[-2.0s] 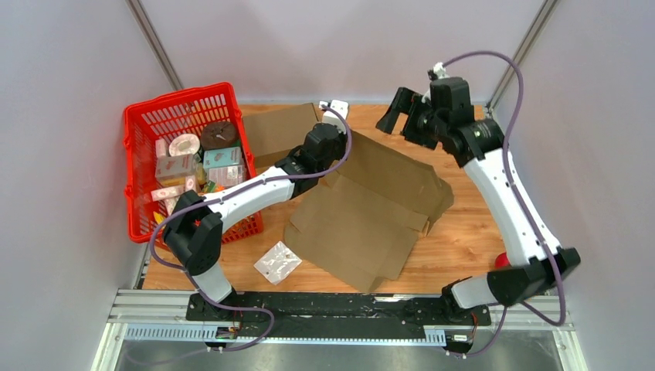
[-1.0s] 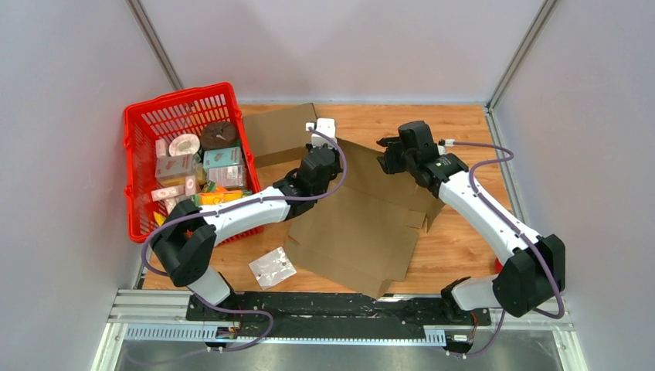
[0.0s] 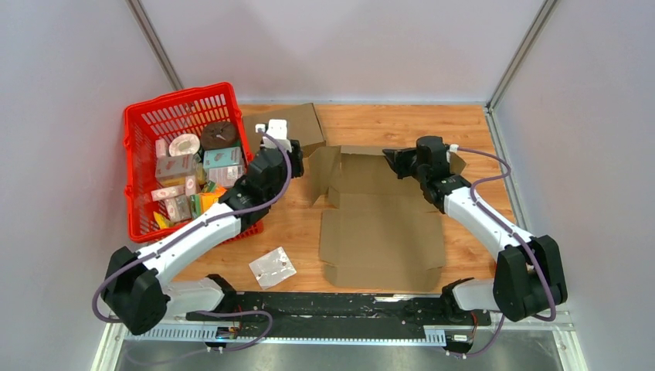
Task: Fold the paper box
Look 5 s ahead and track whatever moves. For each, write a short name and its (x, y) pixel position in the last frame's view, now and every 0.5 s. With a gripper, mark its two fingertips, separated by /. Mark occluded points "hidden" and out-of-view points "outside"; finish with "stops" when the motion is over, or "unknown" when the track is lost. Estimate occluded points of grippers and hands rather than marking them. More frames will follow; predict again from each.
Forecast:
foldable brown cardboard box with flaps: (382, 215) (387, 208) (389, 203) (389, 204) (389, 205) (387, 206) (385, 206) (383, 205) stops
robot's left gripper: (287, 150)/(301, 151) (302, 146)/(308, 147) (328, 174)/(334, 178) (332, 176)/(341, 182) (340, 171)/(347, 175) (339, 164)/(346, 167) (339, 160)/(339, 160) (338, 158)/(338, 158) (338, 161)/(338, 161) stops
robot's right gripper: (385, 150)/(385, 151) (385, 145)/(385, 146) (385, 142)/(385, 142) (386, 150)/(386, 150) (386, 150)/(386, 151) (384, 150)/(384, 151) (383, 151)/(383, 151) (382, 151)/(384, 158) (414, 138)/(441, 148) (410, 153)/(422, 159) (413, 151)/(420, 158)

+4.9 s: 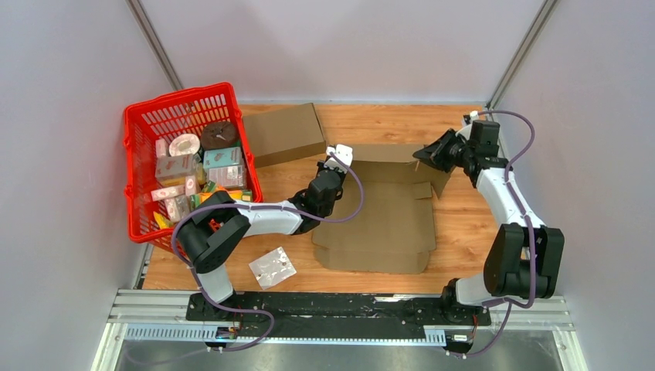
robot's right gripper: (415, 154)/(415, 155) (426, 182)/(430, 184) (432, 190)/(432, 190) (434, 185)/(435, 185) (433, 188)/(433, 188) (437, 200)/(444, 207) (432, 209)/(432, 209) (429, 197)/(429, 197) (412, 192)/(412, 192) (420, 184)/(425, 191) (439, 184)/(457, 194)

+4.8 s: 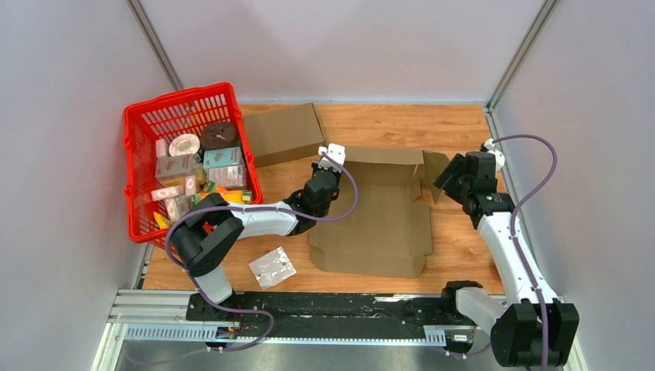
robot's right gripper: (439, 179)/(456, 190) (439, 184)/(441, 185) (427, 188)/(427, 188) (409, 196)/(415, 199) (454, 196)/(467, 205) (426, 183)/(441, 184) (411, 179)/(425, 177) (407, 171)/(417, 171) (413, 165)/(414, 165) (411, 161)/(411, 161) (410, 171)/(435, 180)

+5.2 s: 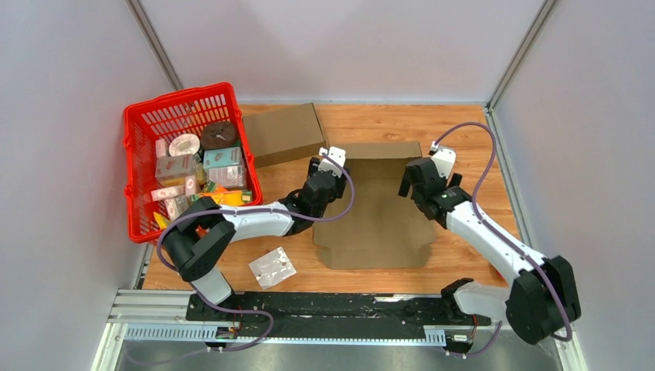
foldable brown cardboard box with flaps: (374, 205) (374, 205) (374, 205) (380, 191) (397, 183) (418, 179) (427, 174) (379, 158) (367, 154) (357, 156) (331, 159)
robot's left gripper: (323, 168)/(340, 174) (336, 203)/(348, 214) (350, 250)/(357, 271) (372, 241)/(375, 265) (370, 226)/(370, 242) (375, 231)/(375, 231) (390, 170)/(390, 170) (352, 152)/(352, 152) (337, 154)/(337, 154) (330, 154)/(330, 154) (283, 161)/(297, 150)
robot's right gripper: (410, 187)/(441, 196) (407, 236)/(435, 248) (420, 248)/(426, 250) (417, 239)/(417, 239) (412, 245)/(412, 245) (441, 179)/(475, 194) (458, 173)/(499, 183) (398, 210)/(428, 195) (353, 204)/(380, 180) (358, 181)/(361, 177) (359, 163)/(359, 163)

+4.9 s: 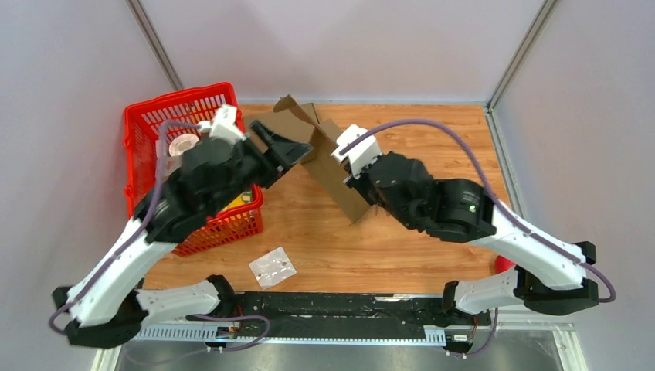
foldable brown cardboard box with flaps: (325, 156) (368, 184) (373, 173) (368, 170) (370, 162) (372, 156) (372, 157) (371, 162) (370, 167) (379, 161) (383, 160)
small clear plastic bag: (272, 267) (272, 267) (272, 267) (272, 267) (272, 267) (273, 267) (294, 254) hidden (330, 243) stops
robot's left gripper: (294, 160)/(309, 146) (274, 177)/(291, 183) (285, 239)/(306, 248) (283, 257)/(303, 263) (278, 269)/(290, 281) (272, 269)/(278, 276) (282, 265)/(282, 265) (322, 226)/(322, 226) (351, 179)/(351, 179) (323, 234)/(338, 244) (331, 242)/(349, 256)
robot's right gripper: (358, 167)/(358, 167) (408, 160)/(408, 160) (416, 152)/(416, 152) (414, 150)/(414, 150) (413, 148)/(413, 148) (416, 145)/(416, 145) (413, 148)/(413, 148) (405, 149)/(405, 149) (393, 153)/(394, 153) (409, 149)/(409, 149) (418, 152)/(418, 152)

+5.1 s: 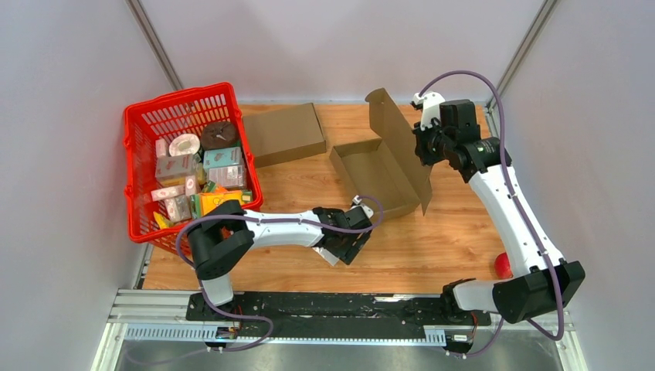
small clear plastic bag: (330, 243) (333, 235) (354, 186) (326, 174) (275, 182) (273, 182) (274, 184) (282, 201) (306, 230) stops
robot's left gripper: (329, 243)/(347, 256) (332, 245)/(333, 246) (349, 193)/(350, 193) (354, 170)/(370, 179) (302, 141)/(323, 143) (291, 168)/(291, 168) (275, 185)/(275, 185) (282, 204)/(282, 204) (297, 229)/(314, 233) (307, 219)/(324, 219) (304, 228)/(318, 225)
robot's right gripper: (418, 151)/(418, 151) (417, 151)/(417, 151) (412, 154)/(412, 154) (404, 158)/(404, 158) (412, 145)/(412, 145) (429, 144)/(429, 144) (431, 146)/(431, 146) (429, 146)/(430, 146) stops

